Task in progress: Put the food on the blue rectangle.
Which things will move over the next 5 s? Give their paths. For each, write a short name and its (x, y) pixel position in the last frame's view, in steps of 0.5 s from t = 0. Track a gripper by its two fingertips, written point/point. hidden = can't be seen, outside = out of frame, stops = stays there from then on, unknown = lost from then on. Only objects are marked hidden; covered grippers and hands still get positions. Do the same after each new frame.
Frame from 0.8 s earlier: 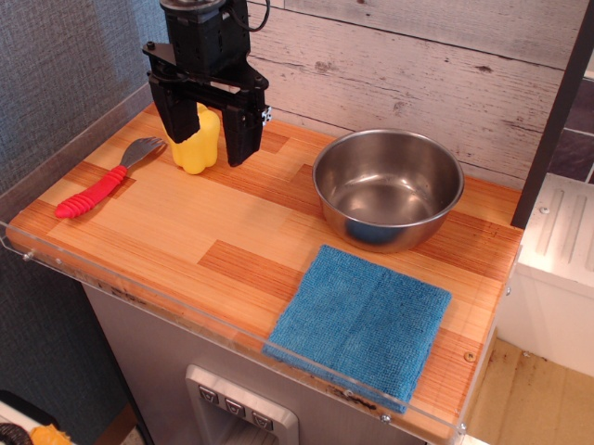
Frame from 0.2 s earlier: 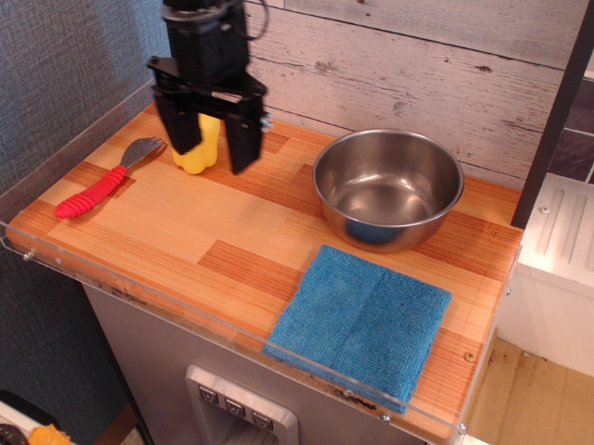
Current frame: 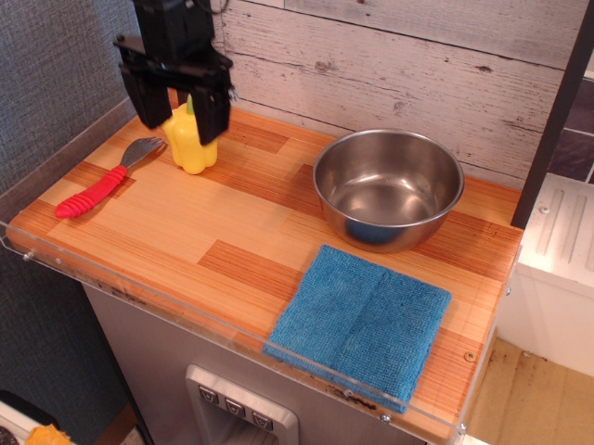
yellow bell pepper: (193, 136) (196, 133) (194, 132) (185, 134) (175, 121) (253, 112) (305, 125) (322, 200) (349, 273) (359, 301) (353, 299)
black robot gripper: (156, 123)/(210, 141) (163, 111)/(213, 125) (168, 104)/(213, 117) (168, 107)/(209, 120) (162, 95)/(199, 108) (242, 81)/(279, 96) (296, 90)/(334, 108) (316, 164)/(353, 188) (348, 239)/(382, 268) (352, 234)/(396, 275) (304, 153)/(358, 184)

